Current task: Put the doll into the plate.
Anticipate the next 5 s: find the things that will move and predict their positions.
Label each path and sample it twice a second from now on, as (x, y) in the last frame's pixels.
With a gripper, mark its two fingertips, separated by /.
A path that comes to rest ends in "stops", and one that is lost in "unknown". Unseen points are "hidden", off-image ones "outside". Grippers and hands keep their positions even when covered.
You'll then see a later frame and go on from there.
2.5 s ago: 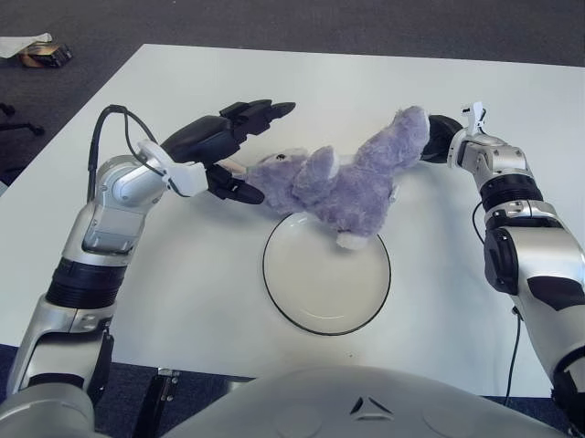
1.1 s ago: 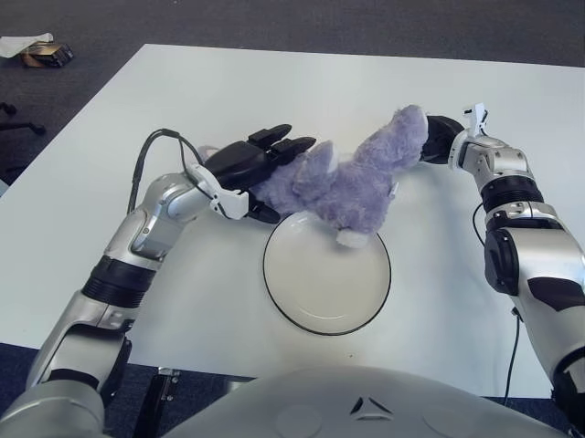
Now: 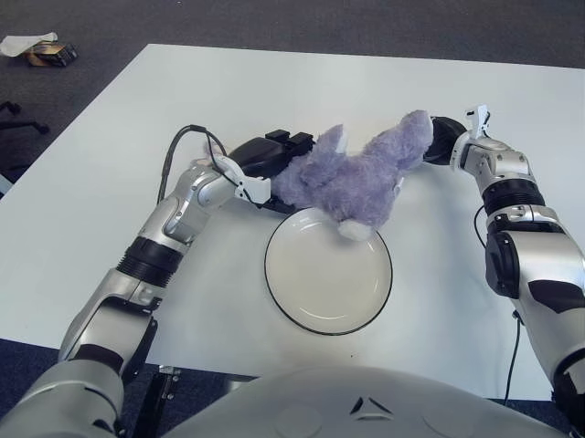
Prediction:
purple plush bunny doll: (335, 179) (335, 178) (336, 177) (335, 171) (318, 143) (297, 107) (282, 85) (275, 72) (276, 72) (278, 73) (283, 74)
left gripper: (297, 209)/(316, 151) (298, 200)/(316, 150) (297, 196)/(316, 148) (294, 193)/(311, 146) (276, 173)/(286, 123) (259, 151)/(254, 91) (251, 136)/(236, 75) (247, 127)/(230, 64) (248, 127)/(231, 64) (250, 128)/(235, 66) (254, 128)/(239, 66)
right gripper: (402, 151)/(401, 127) (402, 151)/(401, 127) (402, 151)/(401, 127) (402, 151)/(401, 127) (394, 149)/(392, 132) (373, 154)/(371, 150) (355, 164)/(357, 154) (345, 170)/(347, 157) (337, 171)/(340, 157) (334, 180)/(335, 165) (330, 196)/(330, 178)

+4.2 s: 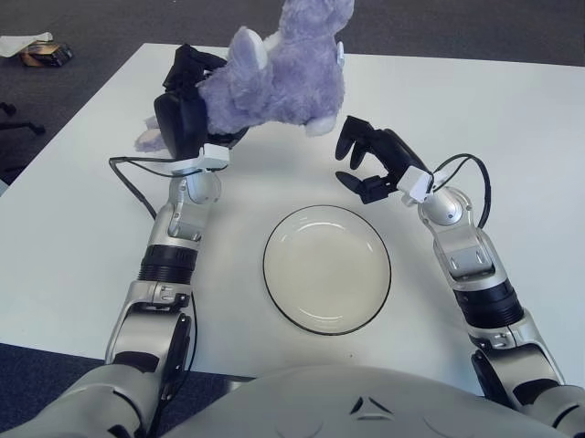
purple plush bunny doll: (275, 72) (280, 74) (284, 74) (286, 72) (291, 72) (295, 71) (298, 70) (298, 72) (297, 75) (298, 77) (301, 81)
white plate with black rim: (327, 270) (327, 270) (327, 270) (327, 270) (327, 270) (329, 269) (334, 269) (340, 262) (346, 249) (348, 239) (349, 235)
left gripper: (248, 128)/(232, 66) (252, 129)/(237, 66) (255, 128)/(241, 66) (256, 126)/(241, 63) (257, 126)/(240, 61) (259, 125)/(242, 57) (261, 124)/(244, 54) (260, 127)/(242, 56) (259, 129)/(241, 60) (259, 132)/(239, 64) (261, 135)/(239, 67)
right gripper: (335, 173)/(338, 159) (332, 184)/(334, 169) (327, 206)/(327, 186) (326, 223)/(325, 198) (325, 231)/(325, 203) (324, 233)/(326, 205) (328, 234)/(330, 204) (332, 227)/(333, 198) (335, 217)/(339, 190) (338, 207)/(343, 181) (340, 198)/(346, 171)

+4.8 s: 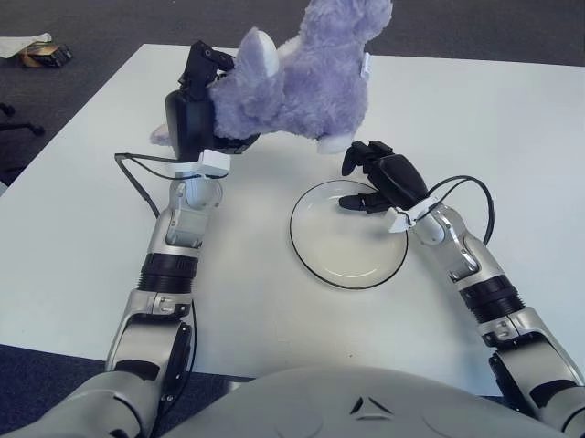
purple plush bunny doll: (299, 79) (304, 84) (309, 89) (312, 91) (314, 96) (318, 106) (323, 118) (327, 132) (330, 147) (333, 162) (340, 176)
left gripper: (260, 133)/(238, 67) (262, 138)/(242, 68) (265, 143)/(246, 69) (267, 145)/(247, 71) (268, 148)/(250, 73) (271, 154)/(258, 82) (275, 163)/(270, 96) (280, 172)/(281, 110) (285, 181)/(291, 124) (290, 190)/(300, 138) (295, 199)/(309, 151)
right gripper: (339, 202)/(345, 175) (342, 192)/(349, 165) (345, 182)/(353, 155) (349, 173)/(358, 146) (352, 168)/(362, 142) (364, 152)/(377, 126) (382, 129)/(398, 103) (396, 116)/(414, 92) (406, 119)/(421, 100) (416, 122)/(429, 109) (420, 122)/(431, 115)

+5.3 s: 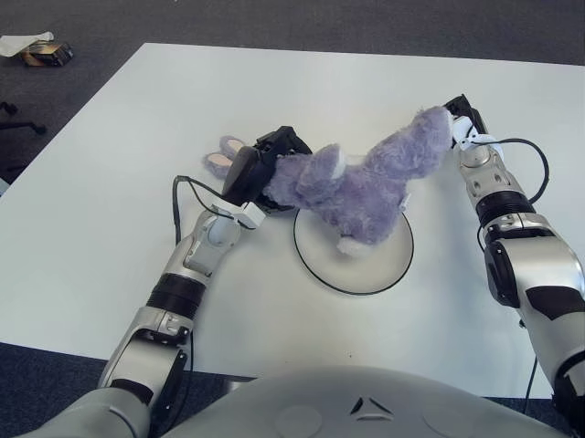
purple plush bunny doll: (346, 184) (360, 203) (365, 207) (366, 198) (361, 196) (363, 199) (363, 199) (365, 201) stops
white plate with black rim: (354, 239) (373, 265) (379, 272) (386, 276) stops
left gripper: (298, 205)/(314, 158) (301, 220)/(321, 166) (303, 225)/(324, 170) (313, 227)/(328, 171) (314, 225)/(331, 171) (316, 225)/(334, 173) (316, 224)/(334, 173) (314, 224)/(333, 175) (312, 224)/(332, 176) (311, 222)/(331, 174) (311, 219)/(331, 172)

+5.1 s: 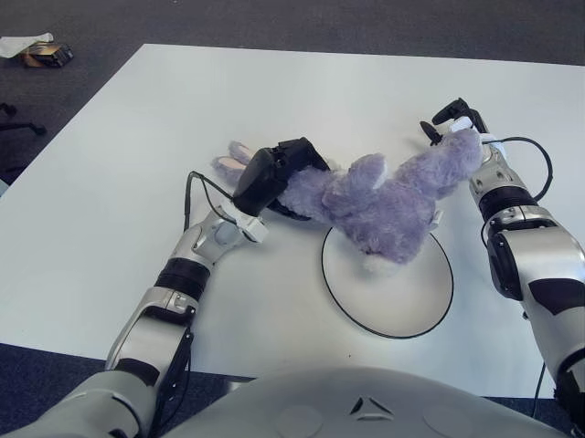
purple plush bunny doll: (369, 202) (375, 193) (389, 189) (408, 192) (424, 195) (440, 205) (441, 210) (439, 213) (438, 213) stops
left gripper: (311, 219)/(331, 172) (314, 211)/(335, 165) (322, 208)/(343, 159) (331, 208)/(357, 158) (339, 211)/(369, 159) (348, 217)/(380, 166) (347, 224)/(381, 170) (348, 233)/(391, 167) (347, 237)/(395, 157) (343, 238)/(394, 144) (335, 230)/(386, 131)

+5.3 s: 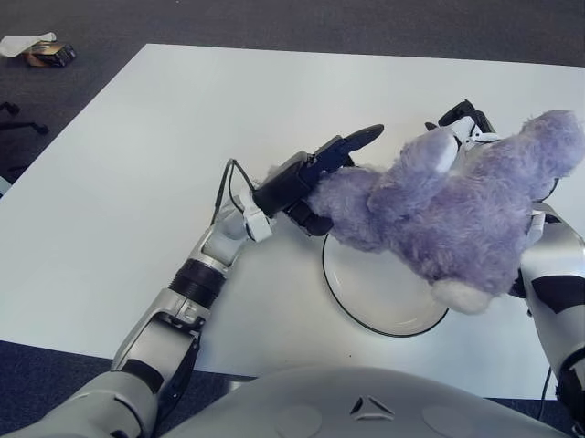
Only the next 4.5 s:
purple plush bunny doll: (437, 211) (421, 238) (411, 253) stops
left gripper: (330, 227)/(383, 128) (320, 222)/(377, 123) (305, 209)/(359, 104) (283, 184)/(325, 64) (256, 168)/(286, 42) (206, 132)/(199, 26) (200, 137)/(181, 55) (197, 138)/(185, 80) (191, 129)/(203, 110) (207, 134)/(218, 126)
right gripper: (426, 123)/(439, 124) (427, 123)/(440, 124) (427, 124)/(440, 124) (428, 125)/(441, 125) (434, 127)/(448, 127) (452, 123)/(467, 125) (461, 115)/(469, 120) (465, 107)/(468, 114) (448, 114)/(449, 118) (434, 129)/(437, 130)

